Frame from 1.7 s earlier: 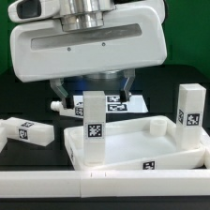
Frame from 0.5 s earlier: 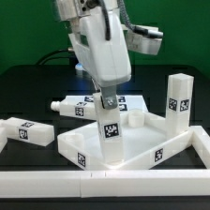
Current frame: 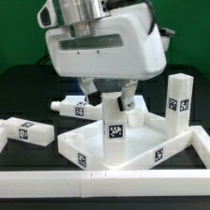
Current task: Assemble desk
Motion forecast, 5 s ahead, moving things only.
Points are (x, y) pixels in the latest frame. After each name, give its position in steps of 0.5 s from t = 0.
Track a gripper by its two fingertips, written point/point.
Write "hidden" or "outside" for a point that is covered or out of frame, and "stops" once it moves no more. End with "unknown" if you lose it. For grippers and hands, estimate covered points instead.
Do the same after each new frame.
white desk top: (125, 139) (125, 139) (124, 139) (126, 136) stops
white desk leg: (115, 129) (115, 129) (114, 129) (122, 126) (127, 124) (129, 126) (130, 128) (130, 128) (130, 128) (130, 128) (135, 128)
white desk leg: (179, 105) (179, 105) (176, 104) (175, 98) (175, 95) (177, 97) (178, 100) (178, 101) (178, 101) (178, 101) (176, 100)
gripper: (100, 105)/(120, 108) (91, 109)/(132, 107) (95, 110)/(132, 106) (110, 101)/(126, 103) (122, 102)/(128, 106) (134, 104)/(127, 110) (137, 104)/(126, 112) (129, 104)/(141, 113) (115, 109)/(153, 111) (114, 111)/(159, 107) (119, 113)/(160, 103)

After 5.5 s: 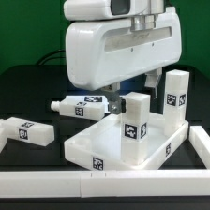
white desk top: (128, 137) (125, 134) (137, 145) (140, 151) stops
white desk leg: (135, 128) (113, 125) (92, 126) (86, 128) stops
white desk leg: (176, 100) (180, 103) (193, 121) (196, 130) stops
gripper: (119, 112)/(148, 99) (107, 105)/(125, 102) (83, 102)/(103, 103) (75, 104)/(94, 106) (70, 99)/(110, 103) (81, 85)/(123, 88) (116, 82)/(145, 88) (120, 86)/(147, 92) (123, 96)/(142, 103) (127, 105)/(131, 115) (130, 110)/(134, 120)

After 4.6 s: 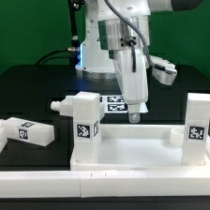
white desk top: (140, 152) (140, 152) (140, 152) (137, 148) (133, 144) (135, 142) (138, 139) (139, 136) (132, 132) (123, 127) (120, 128)
white desk leg: (87, 128) (87, 128) (87, 128) (84, 124) (93, 128) (120, 126) (152, 123) (179, 119) (189, 112) (181, 99) (167, 96)
white desk leg: (196, 130) (196, 130) (196, 130) (192, 127) (189, 117) (180, 106) (169, 96) (155, 88) (128, 86) (98, 79) (83, 82)
gripper: (129, 108)/(134, 118) (130, 113)/(132, 124) (139, 125)/(140, 140) (139, 131)/(140, 133) (126, 130)/(127, 131) (109, 130)/(111, 131) (101, 132)/(104, 132) (99, 135)/(102, 134) (95, 142)/(97, 142) (105, 143)/(107, 141) (105, 144)/(105, 142)

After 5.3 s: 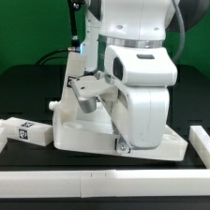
white desk top: (118, 128) (127, 130) (137, 136) (140, 141) (138, 146) (137, 151) stops
white desk leg: (158, 94) (170, 98) (181, 101) (185, 105) (183, 107) (180, 110) stops
white desk leg: (73, 84) (85, 81) (95, 84) (97, 89) (94, 98) (91, 108) stops
gripper: (121, 149)/(120, 147) (126, 148)/(125, 146) (135, 156)/(135, 154) (141, 162)/(140, 160) (141, 164)/(140, 162) (141, 172)/(138, 159) (139, 147)/(132, 126) (128, 125)/(124, 106) (108, 91)/(108, 77) (72, 70)/(79, 59) (54, 57)/(64, 48)

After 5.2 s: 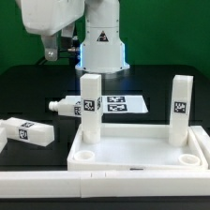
white desk leg: (77, 108) (77, 108) (77, 108) (77, 108) (77, 108) (77, 108) (77, 109) (78, 109) (85, 110) stops
gripper: (52, 59)/(64, 50) (51, 72)/(66, 61) (55, 81)/(70, 69) (59, 97)/(73, 84) (68, 105)/(82, 90) (58, 107)/(71, 98) (57, 107)/(70, 100) (57, 107)/(70, 100) (71, 108)/(87, 100) (84, 115)/(99, 106) (86, 114)/(96, 108)

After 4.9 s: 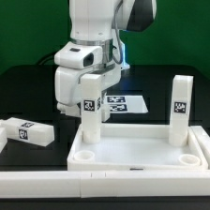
white desk leg: (85, 110) (83, 108) (80, 105) (64, 105) (55, 105) (55, 105) (55, 105) (55, 105) (55, 105) (63, 105) (55, 87)
gripper: (86, 114)/(96, 108) (76, 109)/(86, 106) (73, 108)/(85, 107) (57, 106)/(68, 107) (47, 105)/(57, 107) (43, 103)/(62, 105) (39, 100)/(58, 102) (38, 101)/(57, 103) (42, 106)/(60, 109) (49, 108)/(57, 109) (40, 90)/(49, 89)

